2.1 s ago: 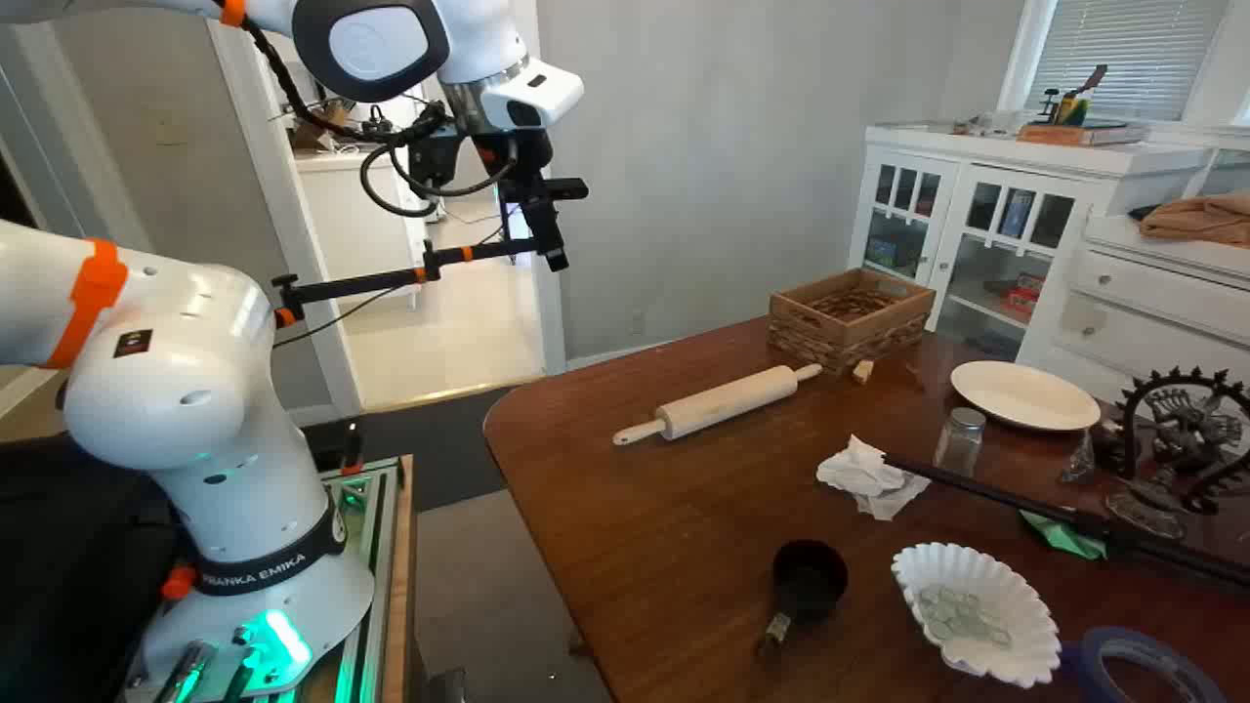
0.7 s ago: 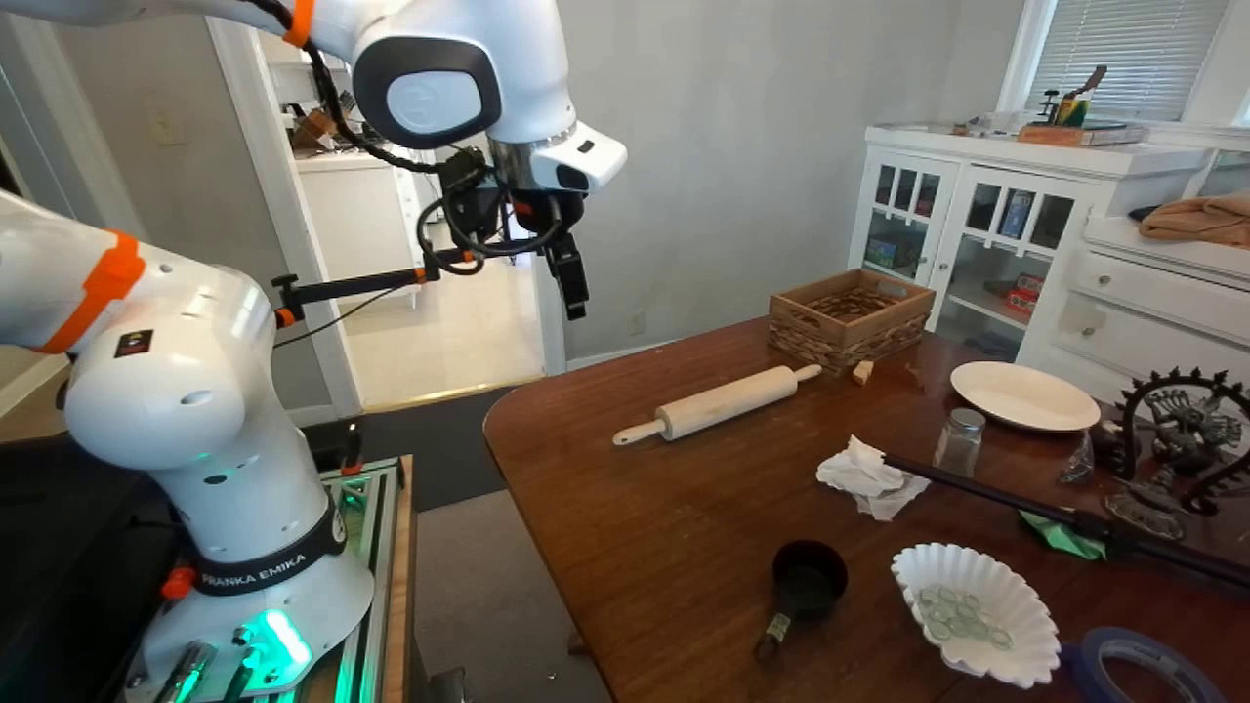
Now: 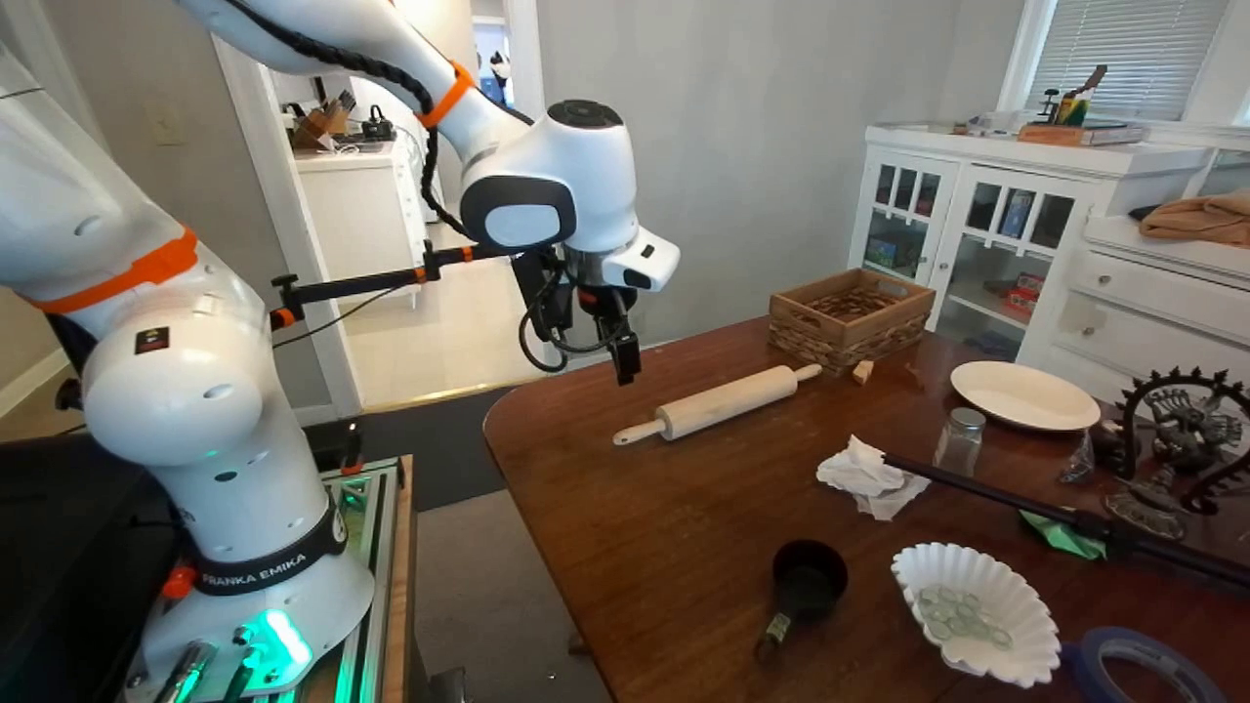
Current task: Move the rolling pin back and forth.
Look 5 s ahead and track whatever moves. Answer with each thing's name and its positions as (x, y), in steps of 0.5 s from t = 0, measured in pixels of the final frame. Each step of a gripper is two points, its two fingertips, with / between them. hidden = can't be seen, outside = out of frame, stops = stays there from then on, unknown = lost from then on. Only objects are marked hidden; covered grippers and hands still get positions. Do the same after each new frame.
gripper: (625, 381)/(606, 340) (625, 406)/(599, 370) (641, 428)/(616, 394) (643, 437)/(621, 402) (638, 444)/(617, 413) (647, 435)/(626, 405) (650, 436)/(627, 408) (644, 442)/(632, 428) (645, 437)/(638, 428) (648, 439)/(641, 429) (655, 462)/(647, 451)

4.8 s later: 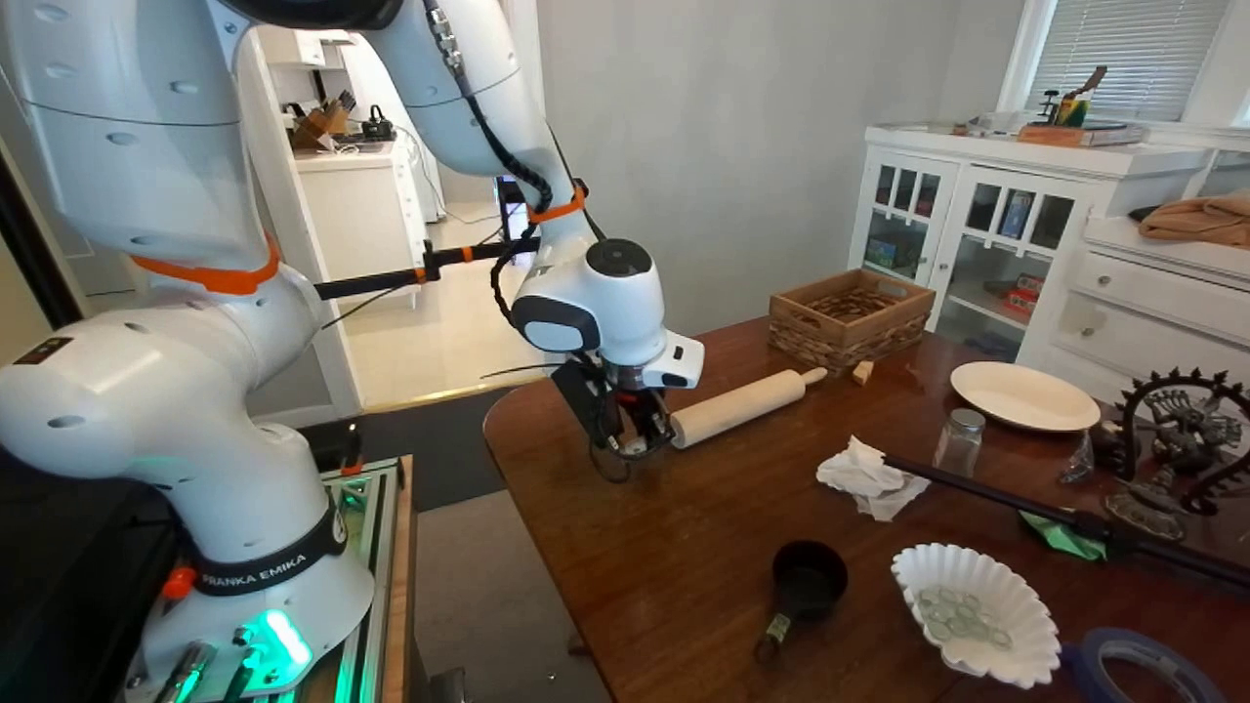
wooden rolling pin: (734, 410) (747, 436) (755, 458) (763, 481) (750, 465) (715, 423) (673, 384) (681, 385) (735, 417) (776, 448) (767, 442)
gripper: (653, 449)/(645, 438) (658, 485)/(649, 472) (652, 520)/(642, 505) (662, 537)/(652, 520) (655, 525)/(644, 510) (637, 483)/(627, 470) (605, 439)/(596, 429) (613, 434)/(604, 423) (650, 462)/(642, 449) (673, 493)/(668, 477) (676, 499)/(670, 483)

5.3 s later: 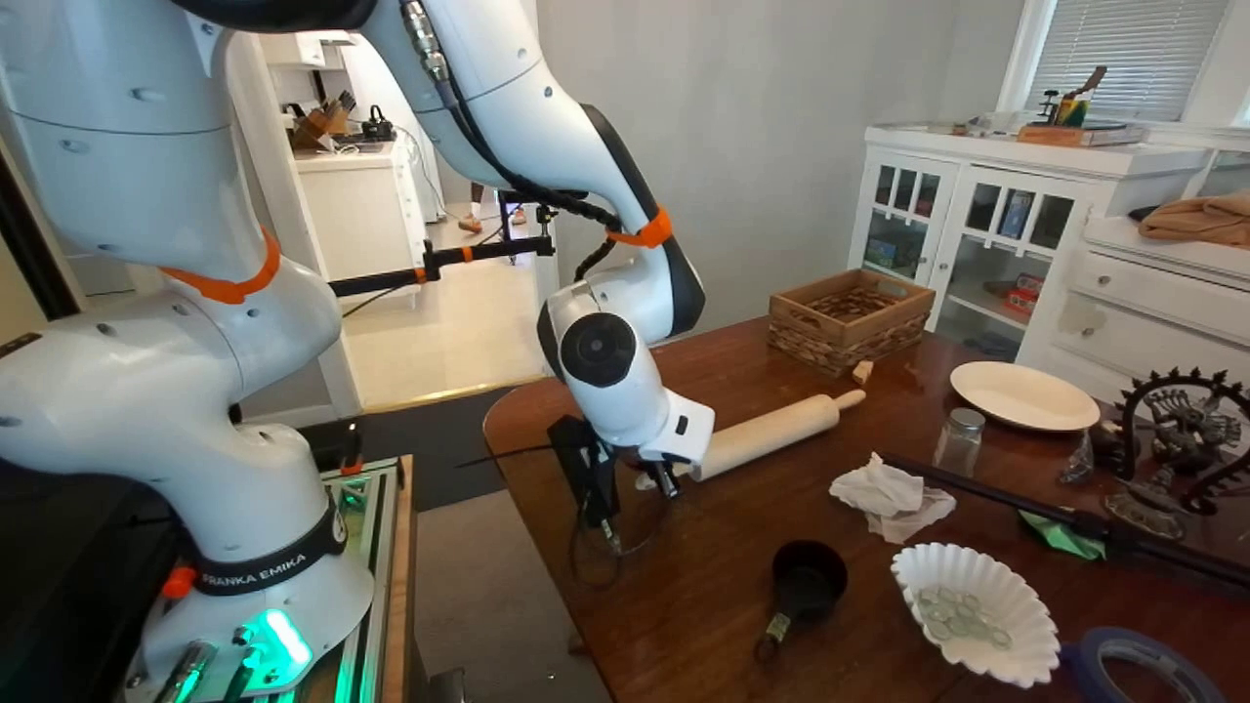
wooden rolling pin: (762, 437) (732, 406) (691, 374) (678, 370) (686, 385) (718, 406) (750, 426) (757, 437) (743, 436) (728, 433) (699, 409)
gripper: (666, 485)/(659, 470) (651, 467)/(642, 456) (629, 450)/(617, 442) (627, 447)/(615, 439) (619, 438)/(609, 430) (622, 444)/(613, 435) (647, 454)/(642, 441) (661, 470)/(658, 456) (656, 481)/(652, 466) (636, 479)/(628, 467) (623, 460)/(613, 451)

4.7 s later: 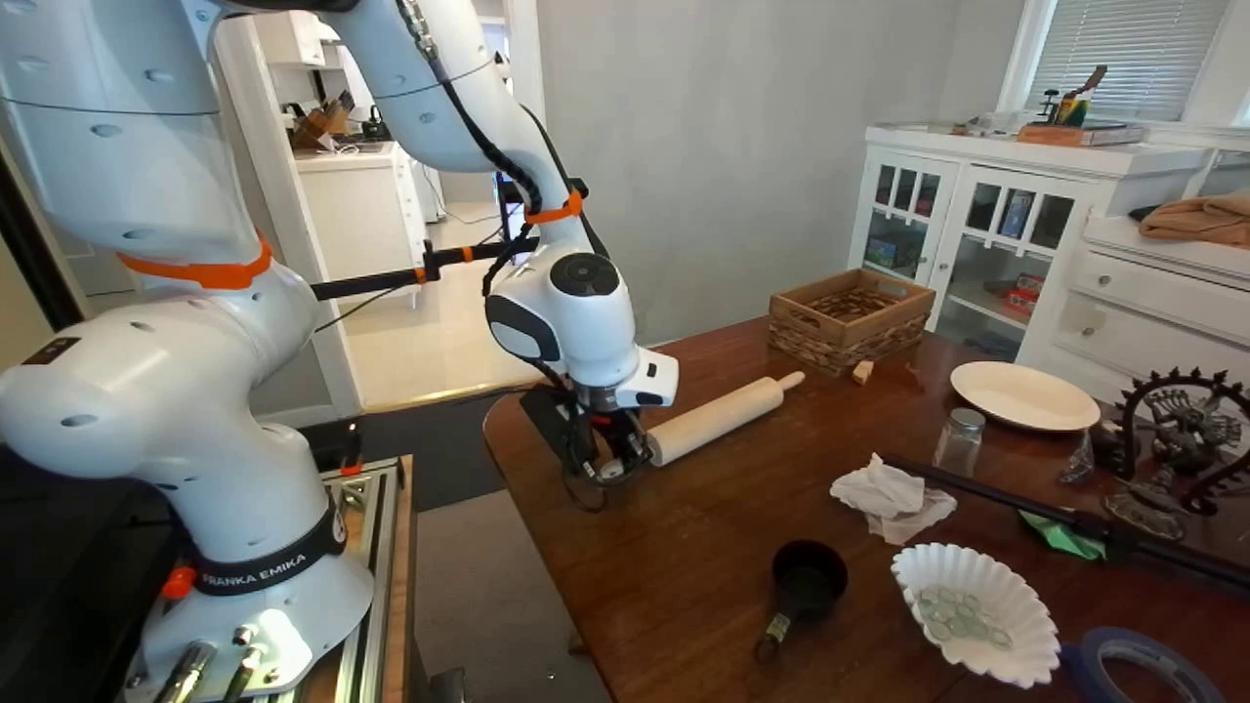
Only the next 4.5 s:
wooden rolling pin: (713, 420) (692, 404) (682, 395) (691, 398) (711, 408) (728, 417) (738, 424) (747, 432) (757, 438) (762, 441)
gripper: (630, 471)/(621, 460) (625, 457)/(614, 449) (630, 455)/(617, 449) (633, 454)/(621, 448) (645, 457)/(634, 450) (654, 464)/(643, 455) (668, 461)/(640, 435) (677, 428)/(646, 397) (650, 388)/(626, 354) (646, 390)/(624, 352)

